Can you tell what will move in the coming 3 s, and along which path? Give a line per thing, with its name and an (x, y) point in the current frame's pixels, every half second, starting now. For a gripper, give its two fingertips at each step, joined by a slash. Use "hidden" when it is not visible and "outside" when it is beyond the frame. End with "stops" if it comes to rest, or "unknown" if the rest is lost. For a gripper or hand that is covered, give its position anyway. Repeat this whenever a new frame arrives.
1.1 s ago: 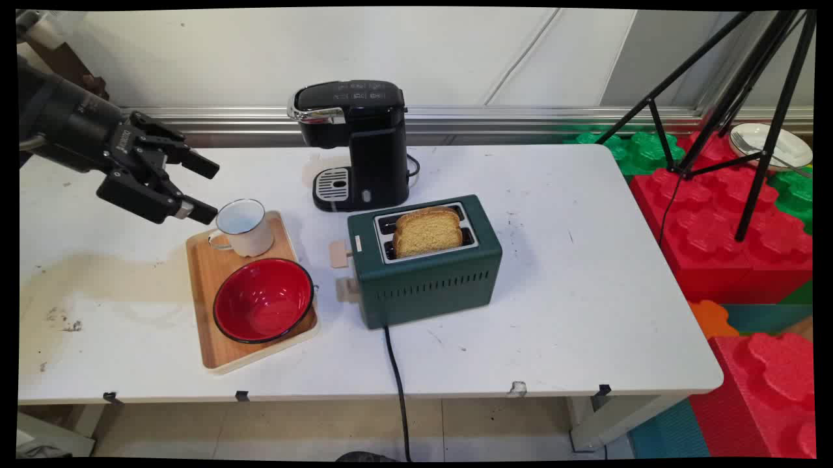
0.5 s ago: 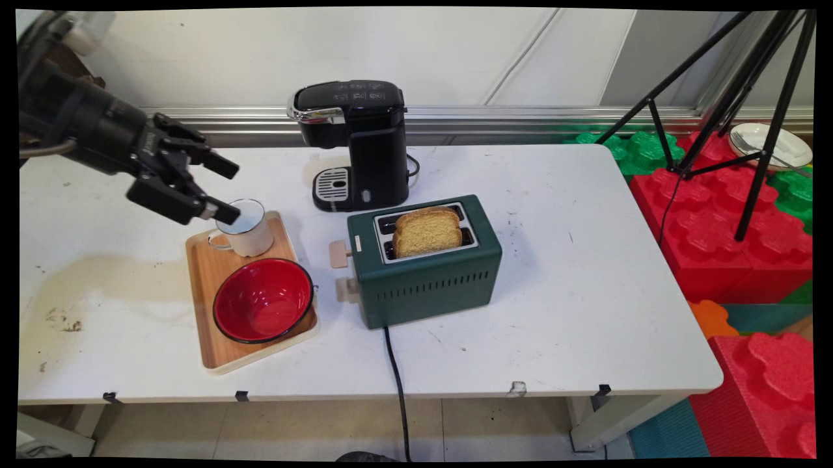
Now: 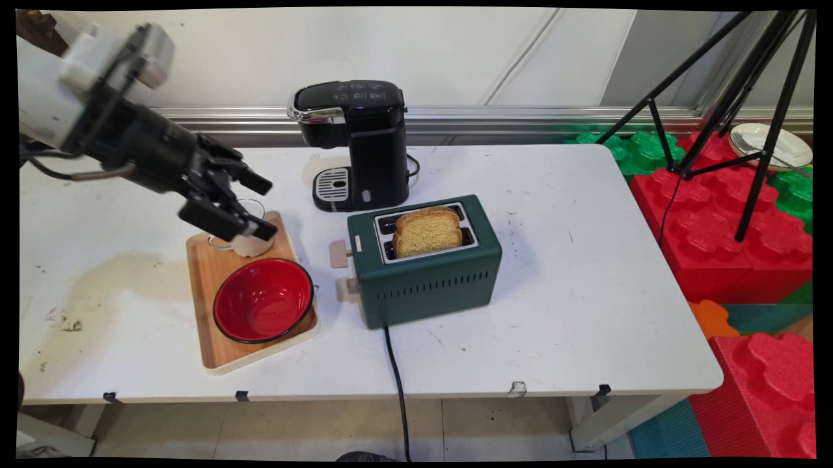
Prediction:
slice of bread: (427, 237) (427, 237) (427, 237) (427, 238) (427, 239) (427, 246) (428, 254)
beige toaster lever: (338, 254) (338, 254) (338, 254) (339, 255) (340, 257) (342, 265) (345, 273)
black robot gripper: (273, 234)/(269, 189) (308, 251)/(301, 206) (326, 245)/(324, 225) (337, 246)/(337, 235) (346, 250)/(347, 242) (349, 258)/(351, 250) (351, 267)/(353, 259)

